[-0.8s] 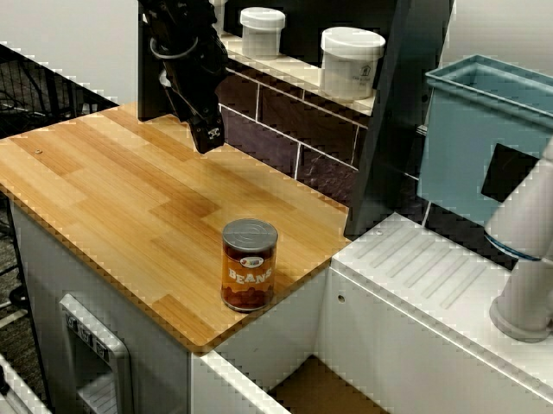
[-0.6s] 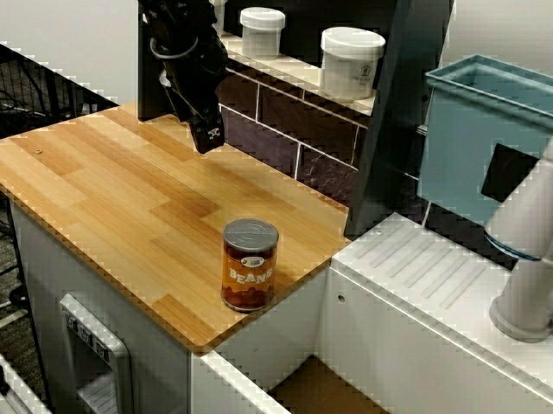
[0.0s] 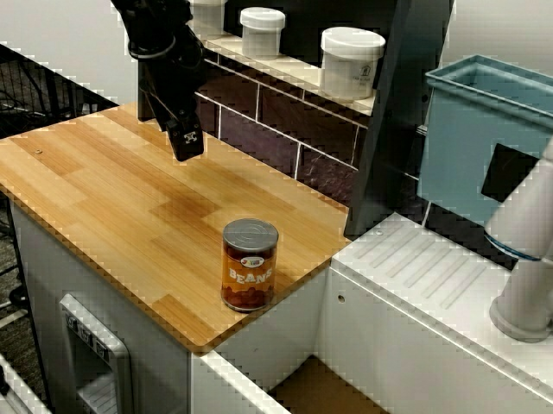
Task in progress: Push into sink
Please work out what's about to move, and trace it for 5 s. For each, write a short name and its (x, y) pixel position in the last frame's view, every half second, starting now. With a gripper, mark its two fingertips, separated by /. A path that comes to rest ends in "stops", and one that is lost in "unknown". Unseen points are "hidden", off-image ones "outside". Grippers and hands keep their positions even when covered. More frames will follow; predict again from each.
orange can of beans: (250, 265) (250, 265) (250, 265) (250, 265) (250, 265) (250, 265) (266, 264) (305, 326) (338, 392) (343, 389) (347, 388)
black robot gripper: (190, 158)/(188, 153) (179, 193)/(177, 187) (196, 221)/(194, 215) (190, 236)/(189, 229) (189, 251)/(188, 244) (195, 273)/(195, 266) (219, 289)/(219, 281) (269, 295)/(270, 287) (303, 305)/(304, 298) (298, 296)/(299, 288) (295, 291)/(296, 283)

